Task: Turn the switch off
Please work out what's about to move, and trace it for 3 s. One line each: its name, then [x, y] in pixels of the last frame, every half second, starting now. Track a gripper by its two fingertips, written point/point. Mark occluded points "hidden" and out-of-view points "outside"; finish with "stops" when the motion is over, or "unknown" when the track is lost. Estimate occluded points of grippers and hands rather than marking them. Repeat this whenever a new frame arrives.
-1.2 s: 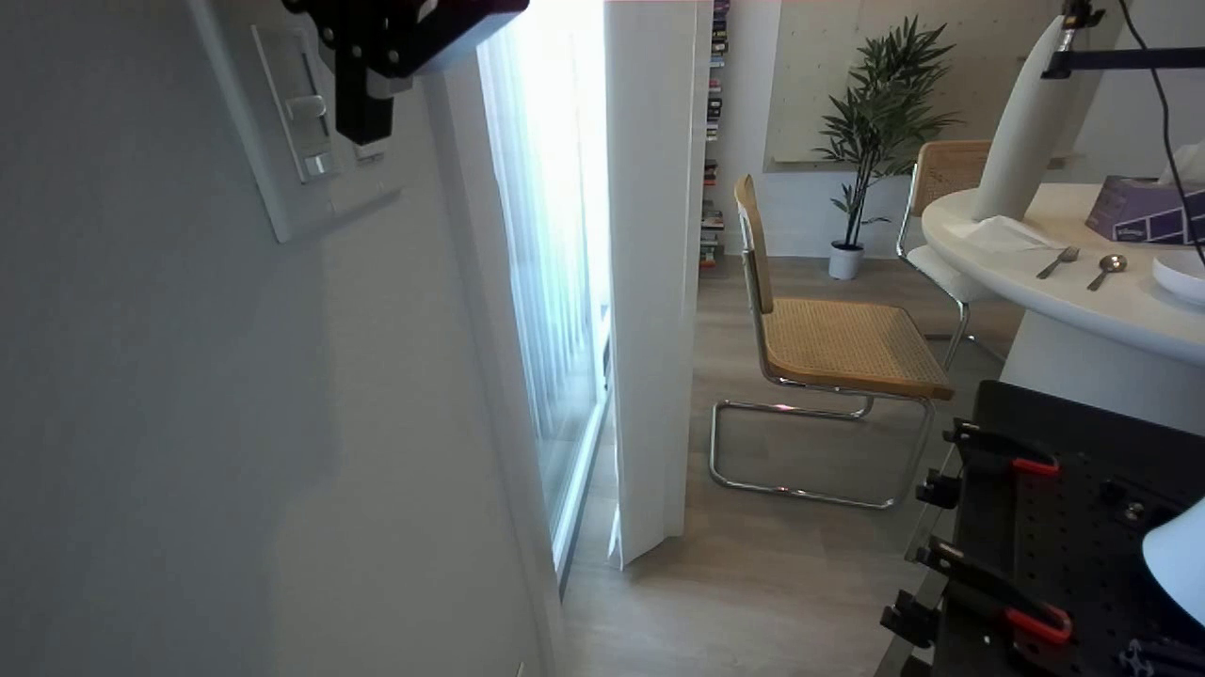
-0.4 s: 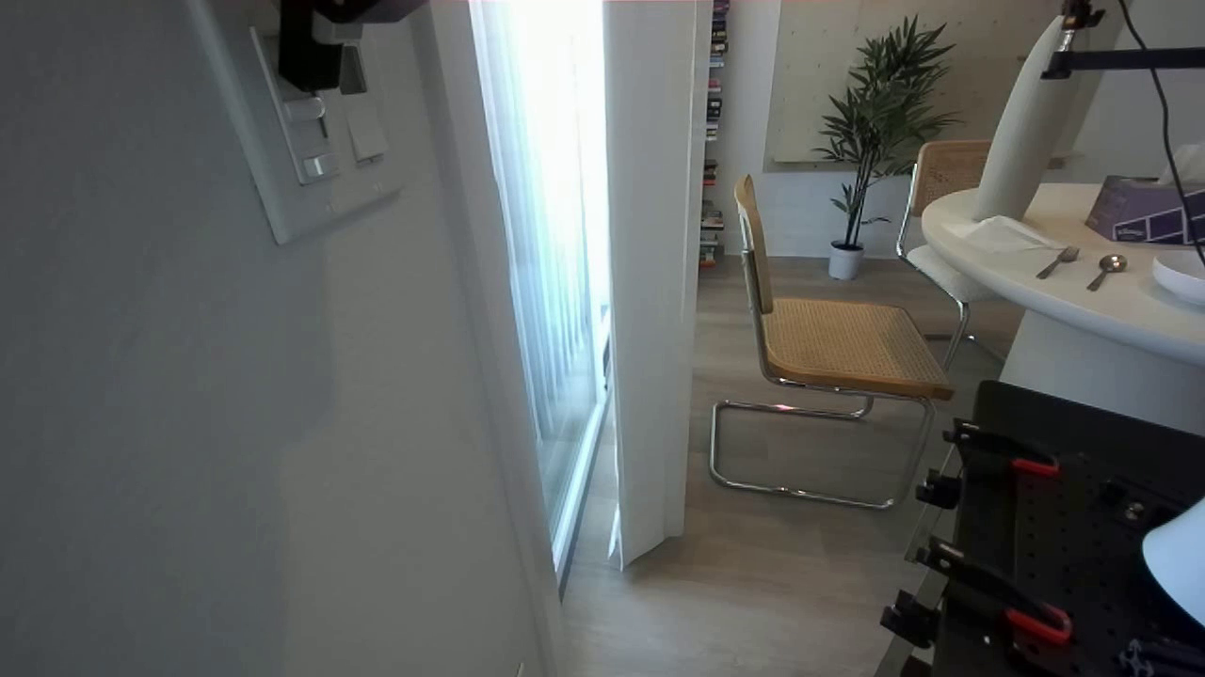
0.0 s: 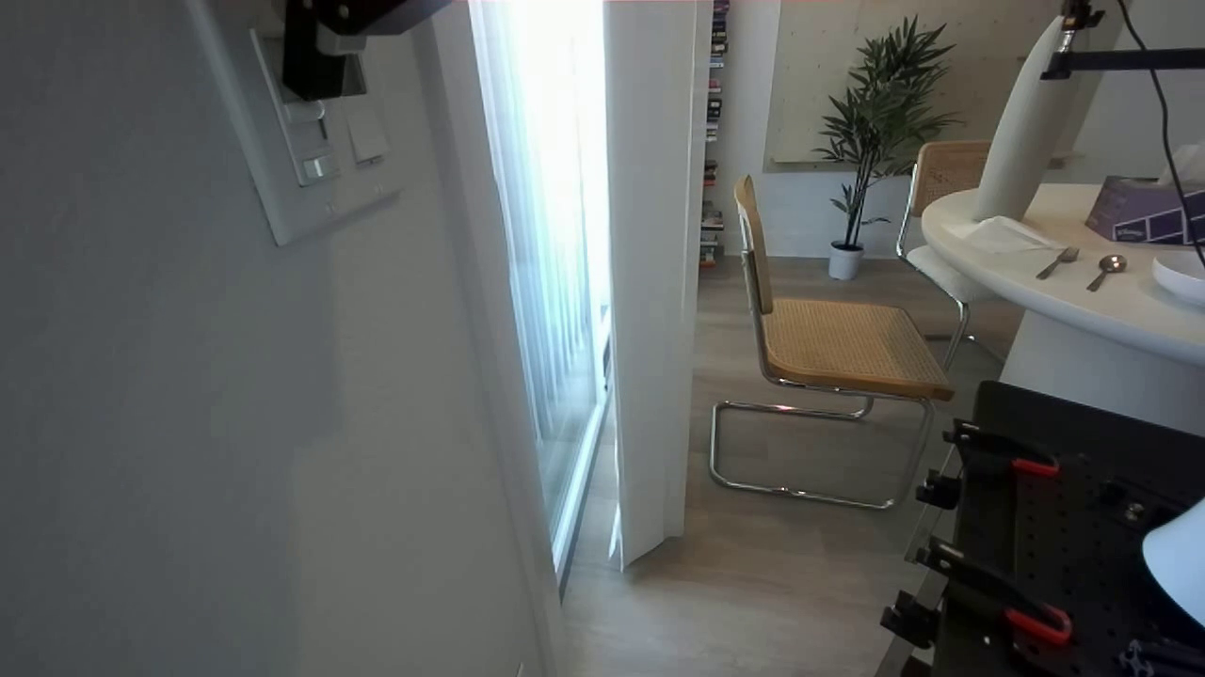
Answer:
white dimmer switch slider: [305, 109] [311, 134] stops
black robot gripper: [299, 96]/[318, 92] [315, 128]/[331, 122] [316, 126]/[333, 120] [418, 88]/[433, 85] outside outside outside

